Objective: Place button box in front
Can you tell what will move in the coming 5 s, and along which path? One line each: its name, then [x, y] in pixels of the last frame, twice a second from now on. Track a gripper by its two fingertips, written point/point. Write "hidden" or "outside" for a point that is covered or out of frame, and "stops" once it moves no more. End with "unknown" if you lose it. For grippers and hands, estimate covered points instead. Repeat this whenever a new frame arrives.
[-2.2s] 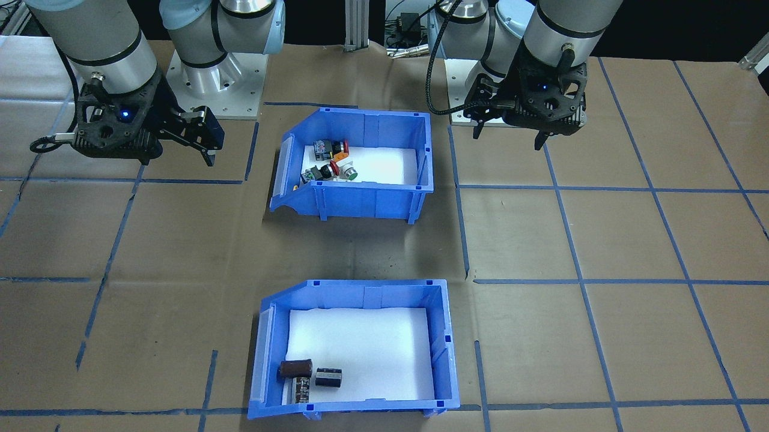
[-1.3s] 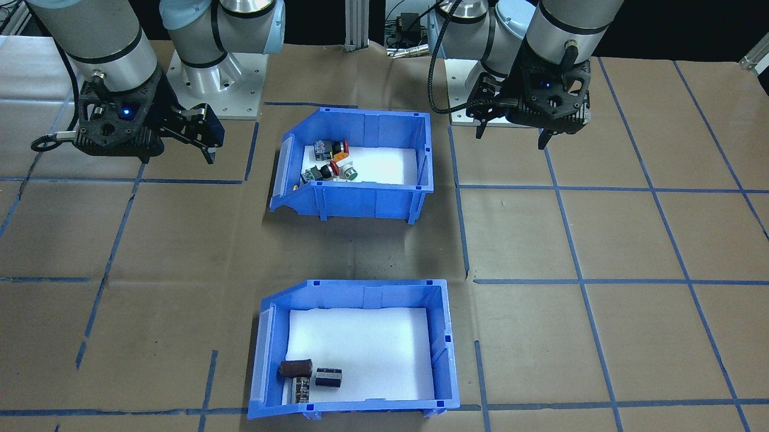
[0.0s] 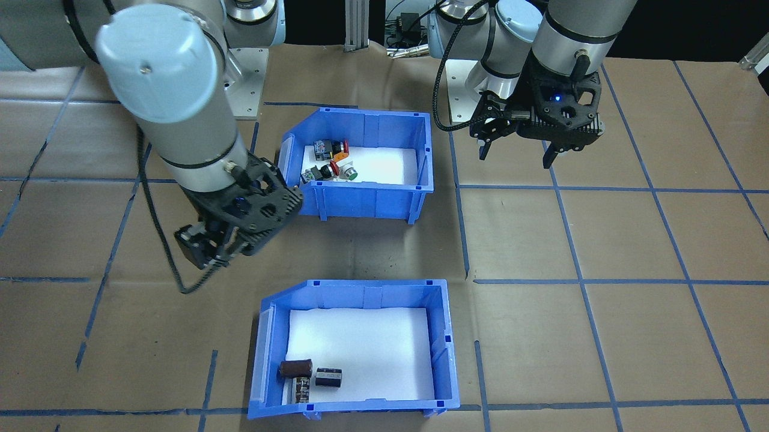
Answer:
blue bin with push buttons: [354, 164] [354, 164] [354, 164] [354, 164] [354, 164] [354, 164] [354, 164] [354, 165] [356, 170] [374, 199] [392, 228]
blue bin with black capacitors: [356, 348] [356, 348] [356, 348] [356, 349] [356, 350] [356, 350] [298, 362] [219, 369] [110, 357] [108, 305] [106, 252]
left gripper: [223, 264]/[274, 233] [302, 290]/[328, 259] [377, 314]/[380, 283] [377, 315]/[379, 290] [377, 316]/[379, 297] [377, 317]/[379, 304] [323, 324]/[325, 311] [242, 328]/[246, 315] [115, 316]/[122, 304] [102, 262]/[108, 252] [89, 208]/[94, 200]
right gripper: [482, 158]/[546, 168] [460, 140]/[515, 136] [438, 122]/[484, 105] [424, 120]/[457, 103] [410, 118]/[431, 101] [396, 116]/[404, 99] [382, 131]/[387, 115] [370, 142]/[373, 129] [366, 145]/[369, 138] [380, 167]/[383, 159] [394, 189]/[396, 180]

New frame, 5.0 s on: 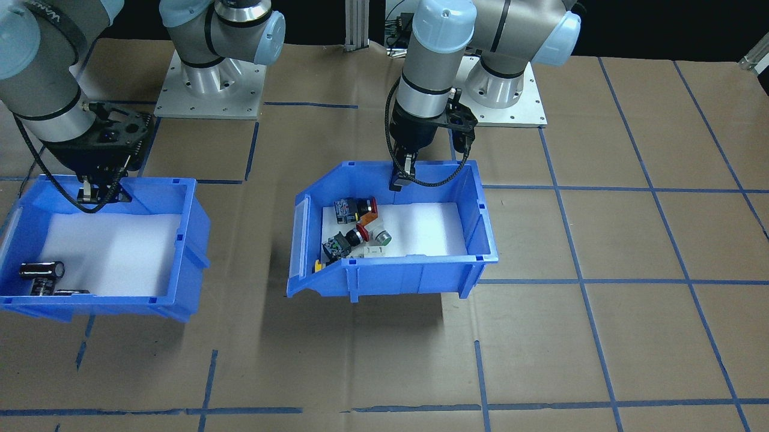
blue bin with push buttons: [394, 230] [378, 274] [362, 317] [353, 340] stops
blue bin with black capacitors: [106, 247] [115, 233] [124, 220] [147, 206] [186, 191] [225, 177] [259, 176] [292, 176] [313, 178] stops
left gripper: [88, 203]/[93, 196] [103, 189]/[107, 183] [117, 176]/[121, 170] [147, 163]/[151, 157] [195, 150]/[197, 144] [242, 136]/[243, 130] [275, 137]/[276, 131] [308, 138]/[309, 132] [329, 142]/[330, 135] [332, 148]/[334, 139] [317, 148]/[321, 132]
right gripper: [395, 191]/[398, 182] [385, 235]/[388, 225] [375, 278]/[378, 267] [376, 287]/[383, 272] [389, 256]/[406, 236] [402, 226]/[429, 201] [439, 182]/[479, 167] [477, 137]/[531, 134] [499, 111]/[561, 114] stops

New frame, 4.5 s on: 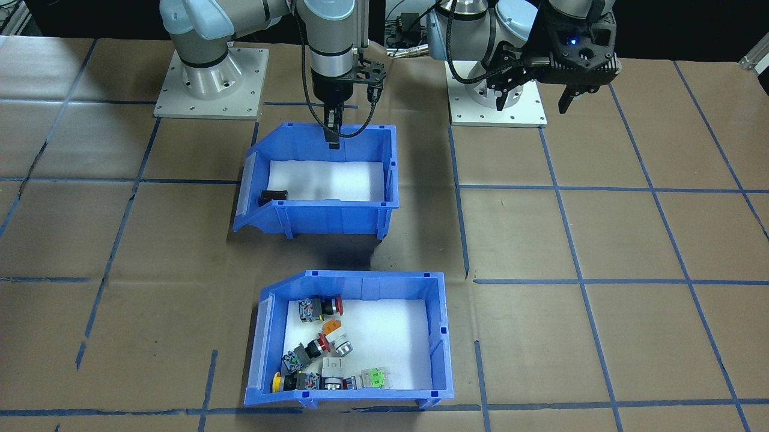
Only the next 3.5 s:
left gripper: [333, 148]/[334, 139] [317, 148]/[321, 132] [289, 150]/[301, 130] [233, 153]/[267, 141] [178, 157]/[232, 151] [136, 159]/[205, 159] stops

